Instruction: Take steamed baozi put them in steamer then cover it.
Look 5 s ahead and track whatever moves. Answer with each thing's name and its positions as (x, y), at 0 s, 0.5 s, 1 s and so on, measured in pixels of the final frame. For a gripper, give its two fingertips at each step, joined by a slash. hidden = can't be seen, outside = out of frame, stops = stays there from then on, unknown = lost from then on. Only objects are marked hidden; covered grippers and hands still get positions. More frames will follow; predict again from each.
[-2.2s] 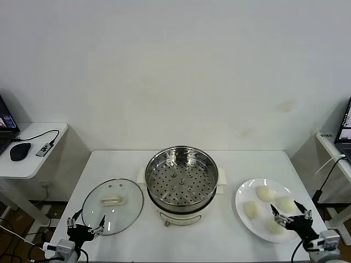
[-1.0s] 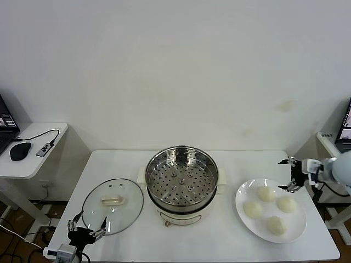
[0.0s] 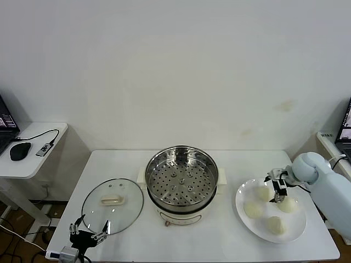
white baozi: (266, 193) (266, 193) (266, 193) (255, 184) (229, 163) (202, 142) (186, 141) (182, 153) (183, 161) (182, 163) (182, 165)
robot's left gripper: (86, 214)/(109, 220) (87, 215)/(109, 220) (88, 215)/(110, 221) (88, 214)/(110, 220) (83, 213)/(106, 218) (76, 216)/(100, 221) (71, 215)/(96, 218) (70, 216)/(95, 219) (72, 217)/(97, 220) (72, 217)/(97, 220) (74, 216)/(99, 219)
robot's right gripper: (265, 183)/(269, 202) (264, 184)/(267, 202) (267, 186)/(269, 200) (270, 180)/(271, 192) (238, 146)/(241, 157) (191, 130)/(201, 139) (178, 143)/(190, 147) (176, 155)/(188, 158) (178, 164)/(190, 166) (176, 163)/(191, 166) (176, 151)/(195, 161)

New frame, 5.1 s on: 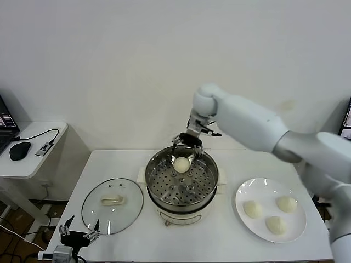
white baozi: (253, 209) (253, 209) (253, 209) (253, 209) (253, 209) (253, 209) (253, 209) (253, 209) (253, 208) (233, 187) (213, 167)
robot's left gripper: (75, 215)/(99, 219) (79, 212)/(104, 216) (83, 211)/(108, 216) (85, 214)/(109, 219) (84, 216)/(108, 220) (83, 218)/(107, 222) (84, 217)/(108, 221) (85, 218)/(109, 222) (87, 217)/(110, 221) (88, 212)/(111, 217) (84, 208)/(108, 213)
robot's right gripper: (181, 147)/(199, 158) (226, 139)/(235, 159) (257, 170)/(262, 191) (263, 192)/(266, 213) (259, 197)/(262, 217) (255, 198)/(258, 218) (254, 200)/(257, 220) (254, 203)/(256, 219) (258, 202)/(259, 214) (256, 177)/(257, 190) (221, 151)/(223, 163)

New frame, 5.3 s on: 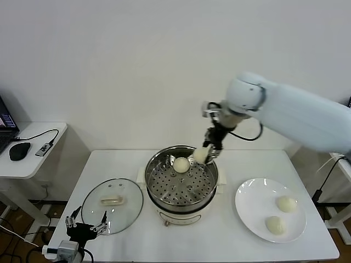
white baozi: (201, 155) (175, 166) (163, 176) (160, 180) stops
robot's left gripper: (82, 206)/(107, 210) (82, 203)/(107, 208) (85, 203)/(110, 207) (86, 203)/(110, 208) (88, 204)/(113, 208) (92, 206)/(116, 211) (94, 212)/(118, 217) (94, 217)/(117, 222) (95, 218)/(118, 223) stops
robot's right gripper: (197, 152)/(199, 164) (172, 165)/(174, 176) (164, 174)/(165, 185) (162, 170)/(164, 186) (182, 155)/(186, 175) (231, 161)/(236, 182) (267, 187)/(274, 209) (276, 206)/(283, 229) (277, 215)/(285, 237) (276, 215)/(283, 237) (275, 216)/(281, 236)

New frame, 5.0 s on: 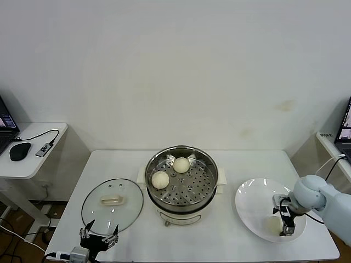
white baozi: (276, 225) (272, 212) (263, 200) (234, 193) (206, 186) (182, 181) (181, 186) (179, 191) (178, 193) stops
robot's left gripper: (96, 219)/(119, 224) (97, 219)/(120, 223) (92, 215)/(115, 219) (85, 212)/(109, 216) (83, 211)/(107, 214) (83, 211)/(108, 214) (84, 212)/(108, 215) (85, 211)/(109, 215) (86, 212)/(110, 215) (92, 211)/(115, 215) (95, 214)/(118, 218)
robot's right gripper: (275, 216)/(281, 236) (275, 215)/(278, 229) (259, 182)/(262, 195) (211, 152)/(219, 164) (181, 165)/(195, 170) (174, 185)/(188, 184) (172, 194)/(186, 192) (169, 194)/(188, 192) (178, 169)/(200, 176) (234, 156)/(246, 176) (267, 167)/(272, 188)

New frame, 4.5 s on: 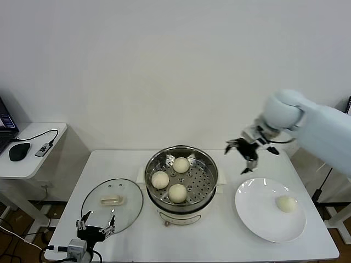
white baozi: (286, 204) (286, 204) (286, 204) (286, 204) (286, 204) (286, 204) (286, 204) (286, 203) (280, 192) (248, 172) (217, 161)
robot's left gripper: (92, 211)/(115, 215) (95, 214)/(118, 218) (93, 215)/(117, 219) (94, 217)/(117, 220) (95, 217)/(118, 221) (95, 217)/(118, 221) (97, 218)/(120, 221) (100, 217)/(123, 220) (99, 214)/(122, 218) (95, 210)/(118, 213) (93, 208)/(116, 211)
robot's right gripper: (234, 156)/(246, 176) (267, 167)/(272, 188) (280, 178)/(284, 198) (284, 187)/(289, 206) (286, 194)/(291, 213) (287, 195)/(292, 214) (287, 196)/(292, 214) (289, 197)/(292, 211) (281, 185)/(283, 200) (248, 164)/(249, 178) (215, 153)/(218, 168)

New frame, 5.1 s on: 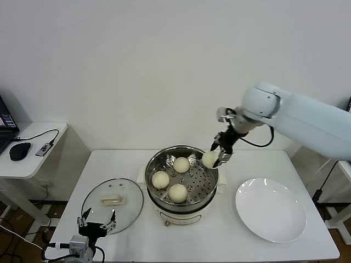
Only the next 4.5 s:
white baozi: (211, 159) (198, 168) (197, 175) (201, 177) stops
robot's left gripper: (92, 208)/(116, 210) (92, 206)/(116, 208) (92, 206)/(115, 208) (92, 207)/(115, 209) (90, 205)/(114, 207) (92, 202)/(116, 204) (94, 199)/(118, 201) (87, 188)/(109, 197) (95, 185)/(103, 198) (99, 189)/(104, 202)
robot's right gripper: (211, 153)/(214, 168) (199, 161)/(202, 175) (198, 169)/(201, 183) (202, 169)/(205, 184) (203, 158)/(206, 177) (224, 123)/(217, 143) (252, 121)/(235, 134) (280, 166)/(258, 168) (297, 178)/(274, 178) (307, 182)/(283, 180)

